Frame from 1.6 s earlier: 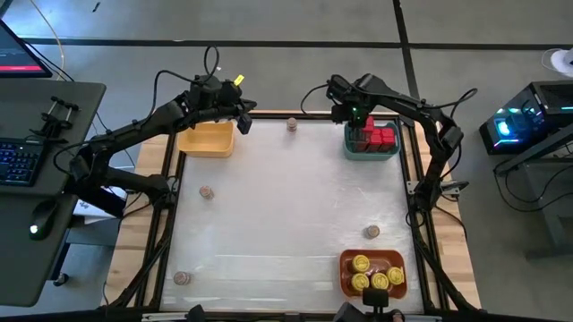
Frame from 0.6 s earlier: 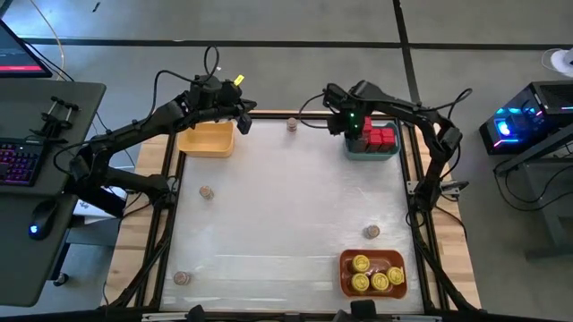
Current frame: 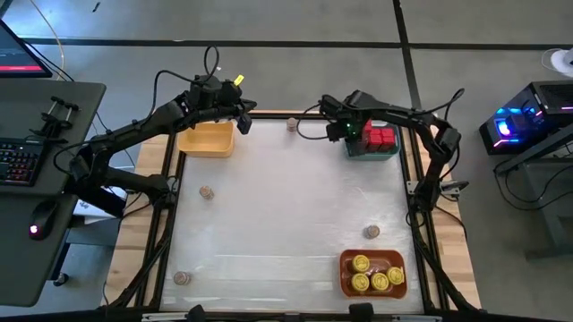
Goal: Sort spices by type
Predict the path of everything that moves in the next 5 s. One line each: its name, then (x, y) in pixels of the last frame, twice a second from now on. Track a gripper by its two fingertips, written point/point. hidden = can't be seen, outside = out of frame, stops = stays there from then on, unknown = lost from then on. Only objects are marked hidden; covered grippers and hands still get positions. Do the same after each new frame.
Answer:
robot's left gripper: (256, 103)/(256, 103) (256, 103)/(256, 103) (256, 103)/(256, 103) (256, 103)/(256, 103) (256, 103)/(256, 103) (256, 103)/(256, 103) (255, 103)/(255, 103) (253, 103)/(253, 103) (247, 111)/(247, 111) (241, 121)/(241, 121) (241, 121)/(241, 121)
robot's right gripper: (351, 138)/(351, 138) (345, 147)/(345, 147) (347, 144)/(347, 144) (352, 138)/(352, 138) (355, 135)/(355, 135) (358, 137)/(358, 137) (358, 139)/(358, 139) (348, 141)/(348, 141) (295, 123)/(295, 123) (285, 121)/(295, 116) (284, 119)/(296, 113)

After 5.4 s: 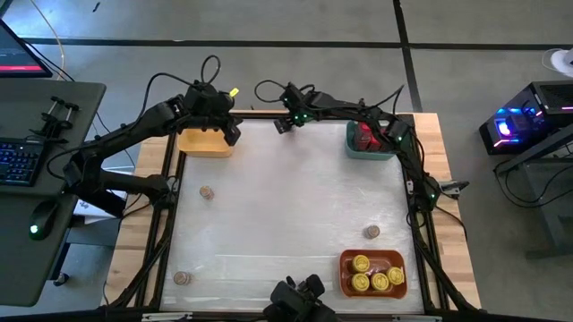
brown spice jar: hidden hidden (266, 118) (264, 123) (264, 137) (262, 142) (252, 132) (244, 123) hidden (227, 128) hidden
robot's left gripper: (241, 120)/(241, 120) (244, 116)/(244, 116) (245, 116)/(245, 116) (251, 121)/(255, 135) (258, 126)/(261, 140) (267, 139)/(267, 154) (264, 140)/(265, 148) (244, 119)/(248, 126) (219, 111)/(226, 113) (208, 124)/(216, 124) (210, 131)/(217, 131)
robot's right gripper: (283, 126)/(295, 121) (283, 119)/(289, 115) (263, 116)/(268, 111) (261, 122)/(265, 117) (262, 138)/(263, 131) (261, 148)/(260, 140) (261, 150)/(260, 137) (267, 118)/(268, 102) (280, 95)/(284, 80) (280, 95)/(286, 81) (275, 104)/(281, 89)

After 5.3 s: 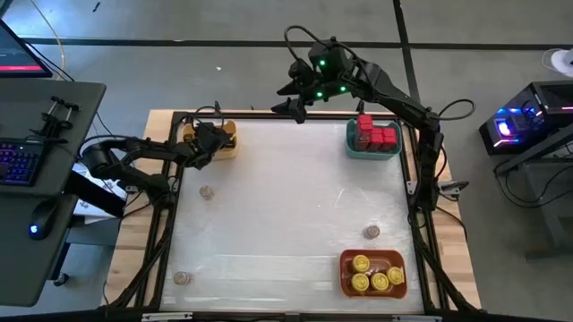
robot's left gripper: (209, 131)/(220, 131) (209, 124)/(221, 125) (218, 133)/(218, 133) (209, 137)/(209, 137) (212, 138)/(212, 138) (212, 134)/(212, 134) (214, 135)/(214, 135) (213, 137)/(213, 137) (219, 141)/(219, 141) (229, 144)/(229, 144) (231, 147)/(231, 147)

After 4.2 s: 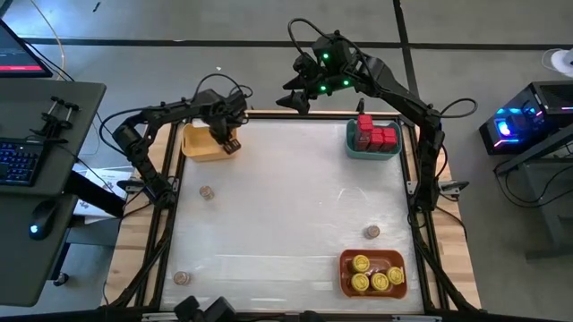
robot's left gripper: (223, 144)/(223, 144) (231, 146)/(231, 146) (231, 144)/(231, 144) (229, 143)/(229, 143) (215, 125)/(215, 125) (203, 131)/(203, 131) (198, 138)/(198, 138) (195, 142)/(195, 142) (197, 148)/(197, 148) (204, 130)/(204, 130) (208, 169)/(209, 170)

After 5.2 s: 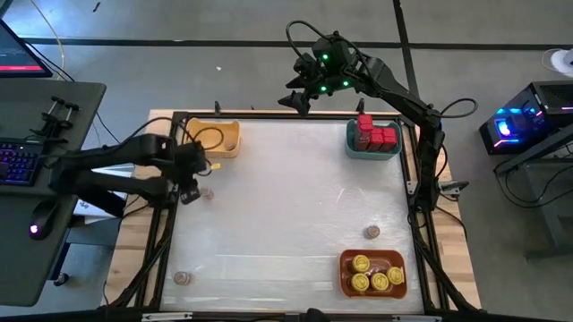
robot's left gripper: (195, 184)/(196, 188) (200, 179)/(200, 196) (206, 178)/(207, 194) (206, 182)/(206, 198) (207, 181)/(208, 197) (205, 186)/(206, 198) (220, 170)/(221, 177) (220, 144)/(223, 151) (212, 113)/(217, 119) (212, 130)/(218, 134) (209, 138)/(216, 140)
robot's right gripper: (279, 102)/(286, 87) (280, 104)/(288, 90) (280, 105)/(287, 90) (280, 105)/(287, 90) (280, 105)/(287, 90) (281, 105)/(287, 89) (284, 93)/(292, 79) (287, 83)/(296, 69) (299, 67)/(309, 55) (301, 75)/(311, 63) (301, 76)/(311, 63)

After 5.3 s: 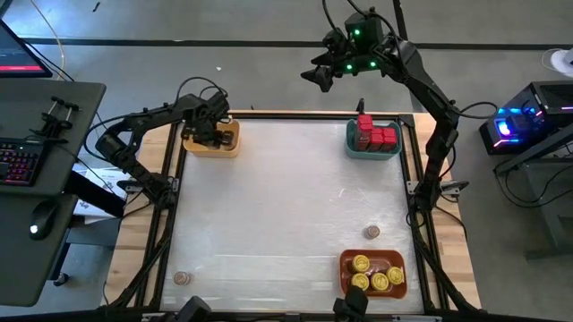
robot's left gripper: (209, 146)/(215, 147) (211, 144)/(221, 145) (213, 144)/(223, 145) (213, 145)/(223, 146) (212, 145)/(224, 146) (216, 139)/(228, 139) (218, 128)/(230, 130) (209, 128)/(222, 131) (211, 134)/(224, 137) stops

